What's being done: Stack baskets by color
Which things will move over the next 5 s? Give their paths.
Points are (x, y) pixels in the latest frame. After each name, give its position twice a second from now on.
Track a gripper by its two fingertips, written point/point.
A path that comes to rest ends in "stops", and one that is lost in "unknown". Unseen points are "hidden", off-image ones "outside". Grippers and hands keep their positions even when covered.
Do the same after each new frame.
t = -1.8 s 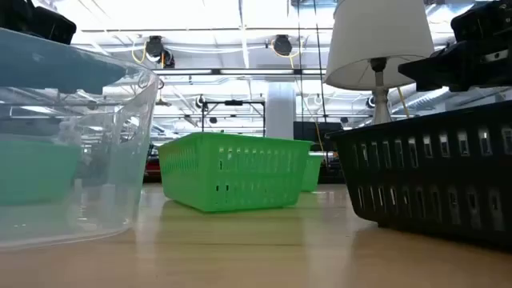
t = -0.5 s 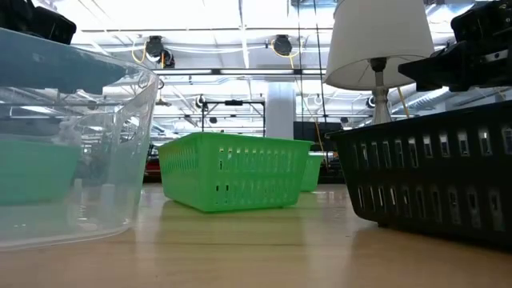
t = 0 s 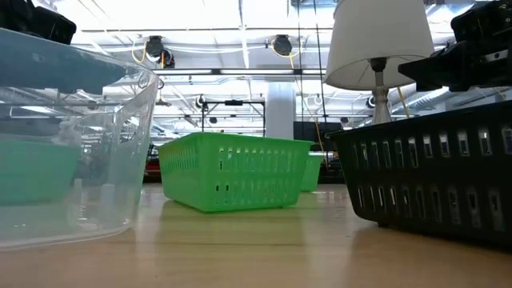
robot's left gripper: (127, 74)/(126, 74) (127, 74)/(126, 74) (127, 74)/(126, 74) (127, 74)/(126, 74) (127, 74)/(126, 74) (127, 74)/(126, 74) (127, 74)/(126, 74) (127, 75)/(126, 73) (126, 54)/(126, 54) (126, 1)/(126, 1) (159, 26)/(158, 25)
robot's right gripper: (402, 70)/(401, 70) (402, 70)/(401, 70) (402, 70)/(401, 70) (401, 70)/(401, 70) (402, 70)/(401, 70) (400, 45)/(400, 45) outside outside (362, 13)/(362, 13) (355, 23)/(355, 23) (352, 54)/(352, 54)

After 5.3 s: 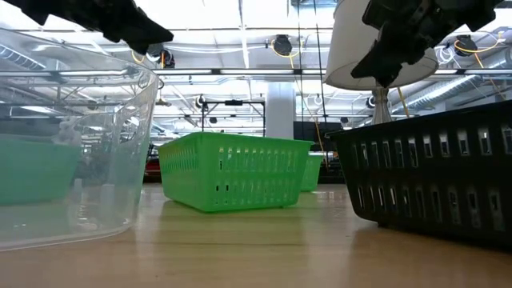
robot's left gripper: (173, 38)/(173, 37) (176, 40)/(174, 39) (174, 44)/(173, 43) (174, 43)/(173, 43) (175, 41)/(174, 40) (181, 30)/(180, 29) (194, 20)/(192, 18) (262, 13)/(254, 4) (306, 49)/(301, 47) (304, 62)/(299, 60) (303, 58)/(302, 58)
robot's right gripper: (355, 73)/(355, 73) (454, 92)/(446, 101) outside/(495, 121) outside/(500, 150) (501, 163)/(498, 163) (423, 93)/(423, 93) (378, 61)/(378, 61) (374, 57)/(374, 57) (374, 57)/(374, 57) (374, 56)/(373, 56) (369, 51)/(369, 51)

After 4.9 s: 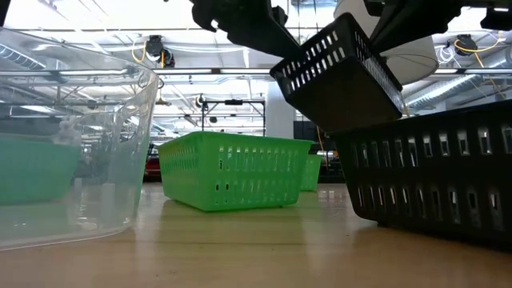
black slotted basket: (339, 77) (328, 78) (279, 65) (232, 85) (217, 108) (213, 127) (210, 148) hidden hidden hidden hidden
robot's left gripper: (304, 59)/(301, 58) (300, 58)/(299, 58) (265, 41)/(264, 41) (224, 63)/(224, 63) (212, 89)/(211, 89) (209, 116)/(209, 117) (206, 135)/(205, 136) (205, 140)/(204, 141) (208, 135)/(206, 142) (220, 80)/(219, 83) (212, 65)/(212, 66)
robot's right gripper: (369, 50)/(369, 50) (363, 37)/(353, 34) (366, 2)/(355, 0) outside (377, 1)/(368, 2) (377, 1)/(368, 2) (377, 1)/(368, 2) (377, 1)/(368, 2) outside (312, 37)/(298, 49) (287, 97)/(270, 109)

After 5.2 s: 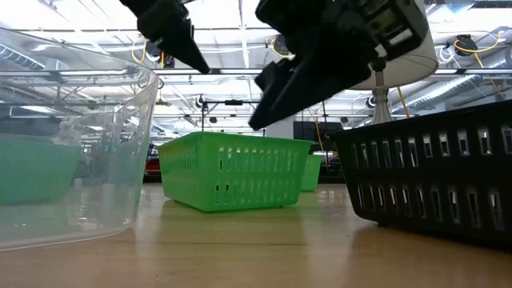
green slotted basket: (234, 171) (234, 171) (231, 170) (232, 151) (249, 119) (268, 74) (282, 53) (289, 70) (289, 98) (288, 119) (288, 130)
robot's right gripper: (280, 116)/(260, 126) (283, 136)/(267, 140) (279, 143)/(278, 143) (277, 119)/(277, 119) (288, 63)/(288, 63) (303, 24)/(302, 24) (314, 17)/(314, 17) (303, 45)/(303, 45) (302, 78)/(302, 77) (305, 97)/(305, 97) (302, 106)/(302, 106)

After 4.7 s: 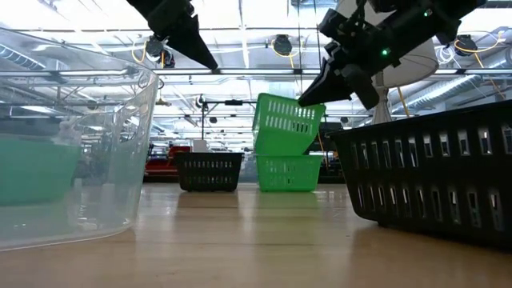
green slotted basket: (287, 125) (288, 133) (289, 136) (290, 169) stops
clear plastic bin: (68, 141) (68, 141) (68, 141) (68, 141) (68, 141) (68, 141) (68, 141) (71, 139) (91, 106) (133, 40) (196, 41)
robot's left gripper: (216, 68)/(217, 69) (216, 68)/(216, 69) (216, 68)/(216, 69) (216, 69)/(216, 69) (216, 69)/(216, 69) (193, 44)/(183, 38) (142, 74)/(115, 67) (136, 143)/(112, 142) (114, 126)/(112, 125) (183, 56)/(183, 55) (210, 51)/(210, 51)
robot's right gripper: (302, 102)/(302, 101) (301, 108)/(301, 108) (301, 111)/(301, 111) (301, 116)/(300, 110) (301, 106)/(299, 101) (333, 48)/(324, 53) (341, 37)/(331, 43) (344, 44)/(334, 49) (345, 47)/(334, 50) (332, 56)/(329, 57) (329, 56)/(329, 55)

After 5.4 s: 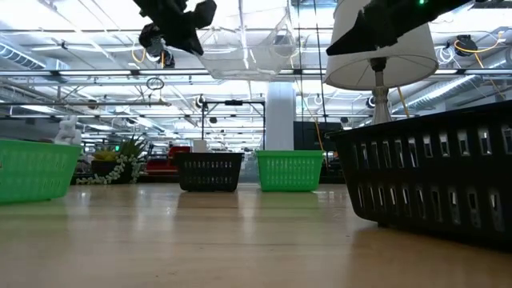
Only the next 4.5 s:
clear plastic bin: (246, 42) (251, 59) (256, 76) (258, 83) (260, 84) (263, 85) (260, 86) (250, 88) (245, 84) (250, 98)
robot's left gripper: (203, 55)/(203, 55) (215, 77)/(216, 77) (217, 87)/(217, 87) (212, 84)/(213, 84) (215, 80)/(215, 80) (217, 77)/(217, 77) (216, 63)/(228, 62) (204, 22)/(215, 25) (220, 30)/(225, 35) (225, 32)/(228, 37)
robot's right gripper: (328, 52)/(332, 50) (324, 46)/(330, 46) (314, 35)/(323, 38) (297, 32)/(307, 32) (295, 59)/(304, 51) (302, 64)/(302, 64) (299, 70)/(299, 70) (286, 72)/(286, 72) (280, 73)/(280, 73) (285, 84)/(285, 84)

